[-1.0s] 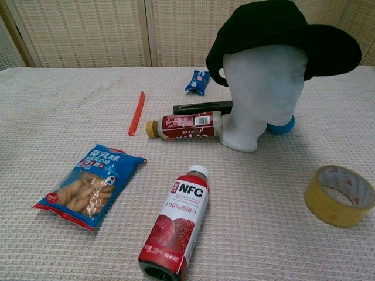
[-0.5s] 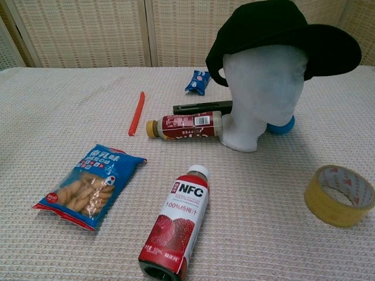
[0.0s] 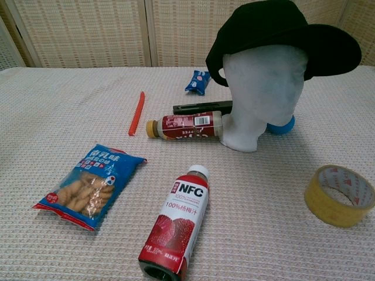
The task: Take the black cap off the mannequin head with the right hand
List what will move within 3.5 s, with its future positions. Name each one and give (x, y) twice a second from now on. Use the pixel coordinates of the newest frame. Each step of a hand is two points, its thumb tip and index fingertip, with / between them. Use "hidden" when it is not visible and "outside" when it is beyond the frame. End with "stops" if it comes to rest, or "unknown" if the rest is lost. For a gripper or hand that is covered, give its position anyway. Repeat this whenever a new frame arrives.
black baseball cap: (280, 41) (280, 41) (280, 40) (286, 28) (299, 12) (346, 29) (344, 81) (340, 95)
right black-gloved hand: outside (340, 76)/(332, 23) (333, 61)/(325, 21) (338, 34)/(334, 4) outside outside outside (356, 124)/(346, 63)

